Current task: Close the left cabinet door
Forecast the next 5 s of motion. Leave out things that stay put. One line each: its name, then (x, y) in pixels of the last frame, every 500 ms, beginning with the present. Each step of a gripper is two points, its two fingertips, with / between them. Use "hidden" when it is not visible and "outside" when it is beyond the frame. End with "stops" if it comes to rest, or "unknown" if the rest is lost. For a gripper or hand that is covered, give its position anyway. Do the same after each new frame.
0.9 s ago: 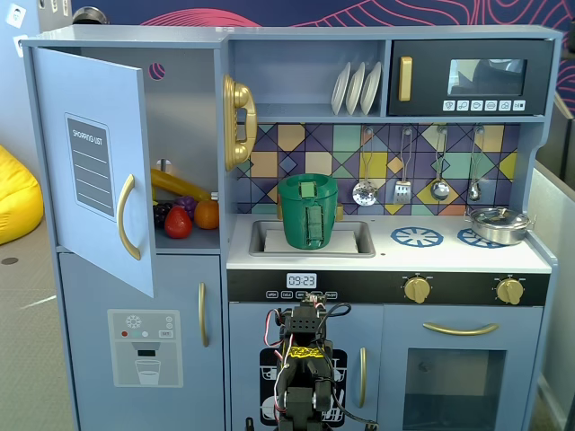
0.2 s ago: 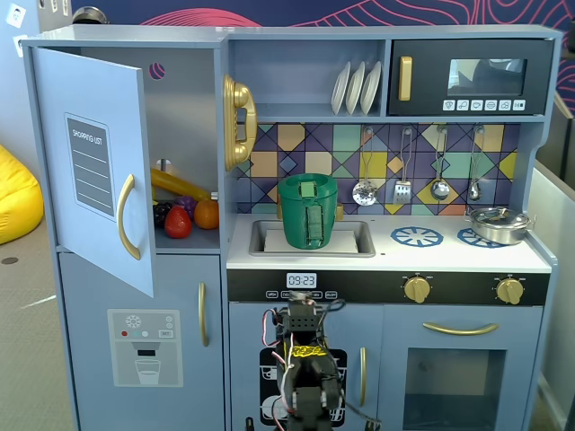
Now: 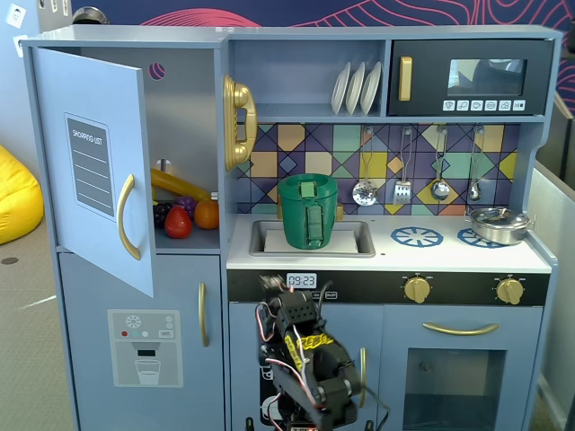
blue cabinet door with shopping list: (96, 163) (96, 163) (96, 163) (96, 163) (96, 163) (101, 161) (119, 156) (128, 150) stops
gripper: (287, 378)/(286, 378) (227, 306)/(226, 306) (192, 264)/(191, 265) (143, 253)/(142, 253) (99, 252)/(99, 252) (83, 242)/(83, 243) (123, 219)/(123, 219) (167, 202)/(167, 202) (190, 199)/(190, 199) (159, 211)/(159, 211) (223, 206)/(223, 206)

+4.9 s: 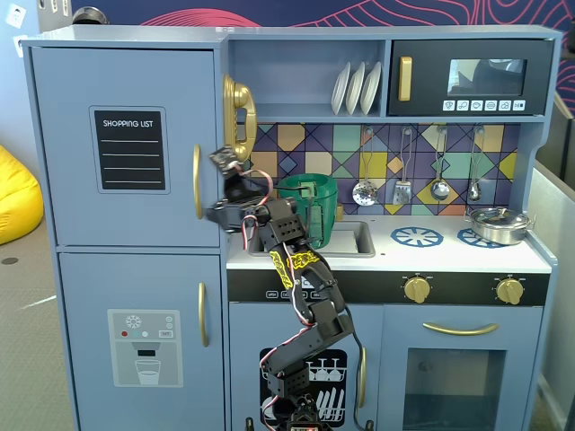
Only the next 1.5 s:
gripper: (207, 205)/(207, 205) (291, 260)/(290, 260) (316, 356)/(316, 356) (317, 399)/(317, 399)

